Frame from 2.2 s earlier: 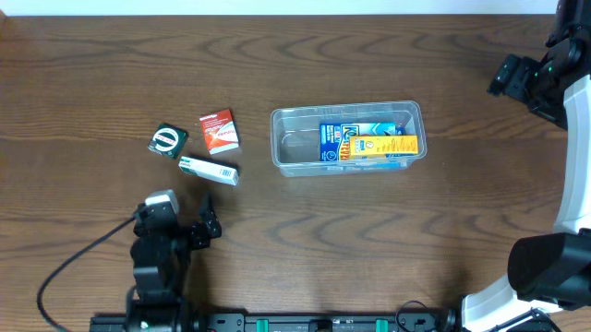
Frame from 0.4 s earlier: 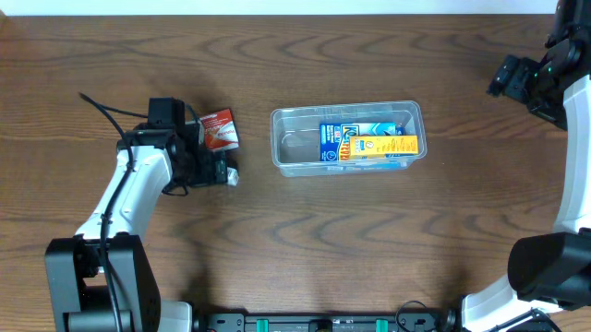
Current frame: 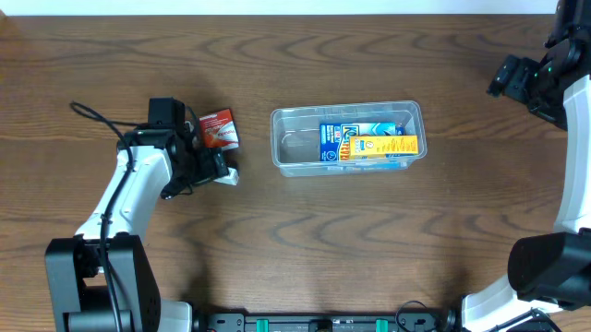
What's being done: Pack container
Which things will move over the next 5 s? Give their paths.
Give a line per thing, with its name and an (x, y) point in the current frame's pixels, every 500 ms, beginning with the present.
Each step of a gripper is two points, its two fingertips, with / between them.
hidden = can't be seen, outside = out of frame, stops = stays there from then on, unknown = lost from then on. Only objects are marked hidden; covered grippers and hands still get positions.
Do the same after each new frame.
long white medicine box: (209, 171) (209, 171) (210, 172) (212, 168) (217, 166) (220, 165) (222, 164) (225, 158) (230, 149) (235, 139) hidden
robot's left gripper: (185, 185)/(223, 170) (199, 182)/(228, 157) (208, 186)/(224, 170) (209, 167)/(221, 159) (207, 165)/(219, 159) (203, 166)/(218, 159) (206, 160)/(225, 153) (217, 164)/(228, 160) (218, 166)/(226, 163) (230, 138)/(239, 136) (298, 106)/(308, 109)

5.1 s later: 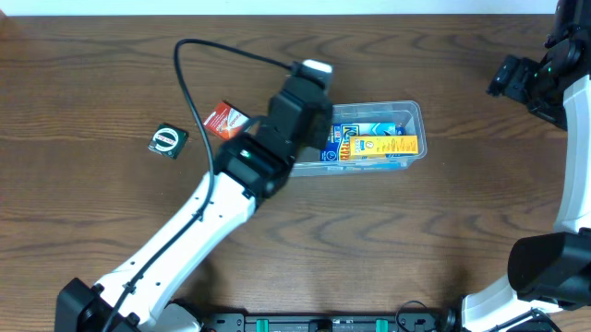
robot's left gripper: (312, 98)/(322, 101) (357, 99)/(366, 104) (373, 110)/(378, 119) (391, 107)/(392, 115) (388, 112)/(389, 120) (388, 108)/(389, 123) (378, 87)/(385, 110) (338, 95)/(361, 122) (236, 101)/(283, 114) (139, 112)/(188, 103) (200, 114)/(238, 99)

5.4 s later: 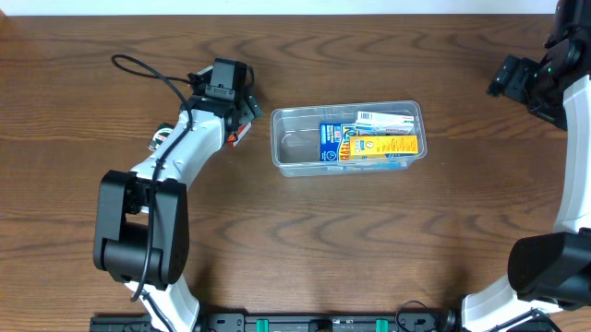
red medicine box: (227, 124) (227, 124) (227, 124) (227, 124) (227, 124) hidden hidden (209, 128) (209, 131) (209, 136) (223, 126)
robot's left gripper: (208, 125)/(243, 106) (208, 140)/(238, 116) (210, 135)/(239, 110) (211, 132)/(240, 107) (216, 138)/(243, 110) (215, 149)/(246, 126) (200, 151)/(237, 137) (190, 135)/(227, 124) (194, 134)/(223, 124) (194, 141)/(222, 130) (182, 128)/(214, 118)

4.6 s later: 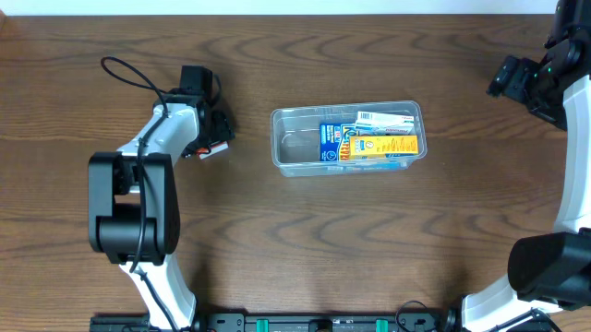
red medicine box: (209, 136) (226, 123) (271, 116) hidden hidden hidden hidden hidden (299, 150) stops
robot's left gripper: (193, 145)/(222, 134) (185, 126)/(219, 116) (256, 127)/(291, 128) (286, 124)/(322, 125) (287, 135)/(321, 136) (285, 144)/(318, 145) (283, 144)/(321, 145) (279, 140)/(323, 142) (196, 114)/(245, 115) (137, 126)/(183, 127) (145, 123)/(187, 131)

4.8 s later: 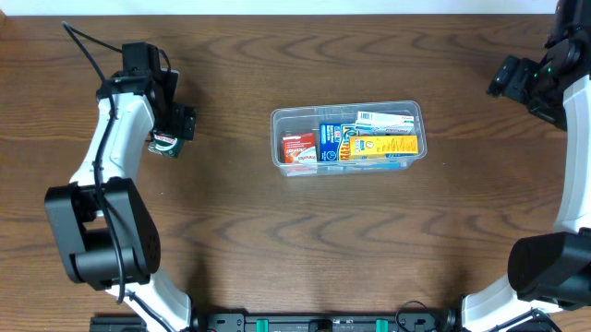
robot's left gripper: (142, 122)/(185, 128) (151, 133)/(191, 141) (150, 132)/(190, 140) (145, 132)/(185, 138) (151, 138)/(187, 143) (156, 145)/(182, 146) (166, 147)/(192, 147) (178, 134)/(205, 135) (225, 116)/(254, 119) (295, 119)/(323, 128) (301, 126)/(328, 134)

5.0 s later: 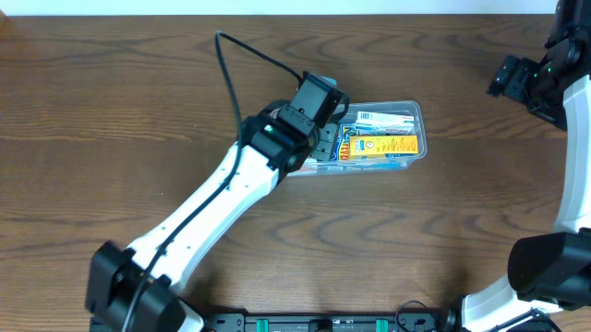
robot's left gripper: (301, 126)/(328, 134) (294, 143)/(321, 145) (289, 150)/(317, 149) (277, 148)/(317, 144) (262, 123)/(313, 126) (187, 187)/(247, 199) (172, 201)/(229, 203) (147, 179)/(194, 170) (149, 181)/(196, 176) (161, 189)/(206, 184) (162, 189)/(206, 184)

